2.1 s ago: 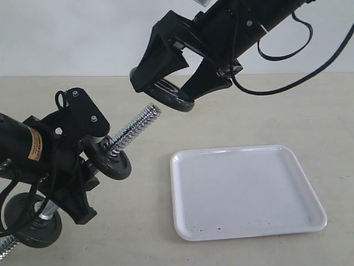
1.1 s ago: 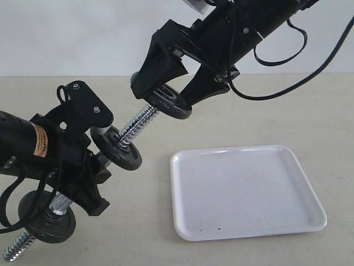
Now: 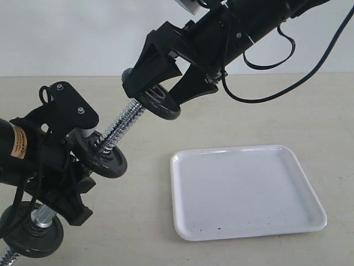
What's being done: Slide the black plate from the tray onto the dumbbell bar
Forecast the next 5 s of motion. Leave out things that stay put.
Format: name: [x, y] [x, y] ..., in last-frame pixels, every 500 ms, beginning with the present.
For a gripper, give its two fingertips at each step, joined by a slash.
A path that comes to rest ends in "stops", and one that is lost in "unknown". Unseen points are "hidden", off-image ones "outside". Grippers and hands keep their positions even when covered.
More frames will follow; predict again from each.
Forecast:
black weight plate: [151, 94] [151, 94] [143, 102] [141, 104] [141, 110] [118, 139] [101, 161] [101, 166] [109, 171] [111, 166] [111, 162]
chrome dumbbell bar with plates: [69, 188] [71, 190] [69, 193] [69, 193] [67, 194] [65, 199] [62, 204] [61, 207] [64, 207] [67, 203] [68, 199]
robot's left gripper: [81, 171]/[90, 183] [84, 173]/[93, 185] [82, 175]/[92, 187] [82, 175]/[92, 188] [82, 175]/[91, 188] [80, 178]/[89, 191] [70, 189]/[79, 202] [72, 188]/[80, 201] [82, 192]/[90, 205] [81, 183]/[90, 194] [86, 180]/[94, 191]
robot's right gripper: [129, 88]/[165, 100] [129, 88]/[165, 100] [121, 94]/[155, 108] [119, 96]/[153, 110] [117, 93]/[153, 109] [115, 86]/[148, 102] [130, 53]/[163, 69] [190, 97]/[213, 96] [204, 97]/[204, 97] [213, 133]/[213, 133] [222, 174]/[222, 174]

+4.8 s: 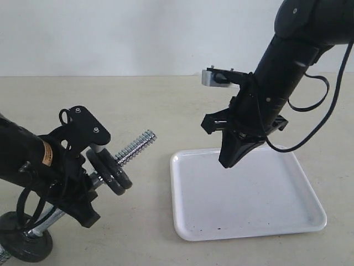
black weight plate: [113, 167] [106, 155] [109, 153] [111, 154] [114, 157] [127, 155] [145, 151] [152, 150] [159, 149] [160, 148] [157, 146]
chrome dumbbell bar with plates: [69, 202] [65, 194] [75, 194] [87, 196] [100, 199] [115, 198] [130, 195] [134, 192] [139, 190] [139, 188] [137, 187]
white rectangular tray: [245, 192] [245, 192] [245, 192] [245, 192] [245, 192] [245, 192] [246, 192] [250, 193] [254, 193] stops
robot's left gripper: [85, 185]/[93, 196] [80, 176]/[90, 184] [88, 178]/[100, 183] [90, 177]/[104, 177] [105, 186]/[118, 183] [120, 186]/[133, 182] [134, 179]/[147, 178] [160, 122]/[184, 114] [158, 129]/[180, 126] [156, 118]/[179, 121] [141, 132]/[163, 139]
robot's right gripper: [222, 166]/[222, 166] [217, 173]/[217, 173] [213, 174]/[213, 174] [213, 175]/[214, 175] [213, 176]/[213, 176] [205, 175]/[205, 175] [204, 172]/[204, 172] [204, 172]/[204, 172] [201, 164]/[201, 164] [182, 149]/[182, 149] [160, 140]/[160, 140]

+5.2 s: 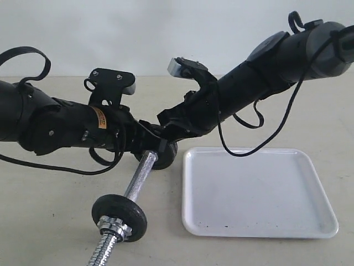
robot's left gripper: [139, 134]/[160, 141] [123, 48]/[142, 53] outside outside outside outside outside outside outside outside outside
robot's right gripper: [160, 142]/[160, 142] [165, 91]/[165, 91] outside outside stops

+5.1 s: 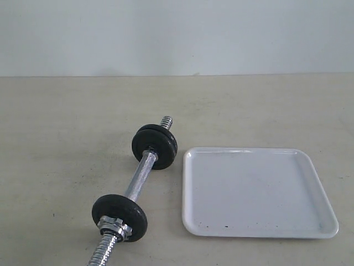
robot's right gripper: outside outside outside outside outside outside outside outside outside [353, 220]/[353, 220] outside

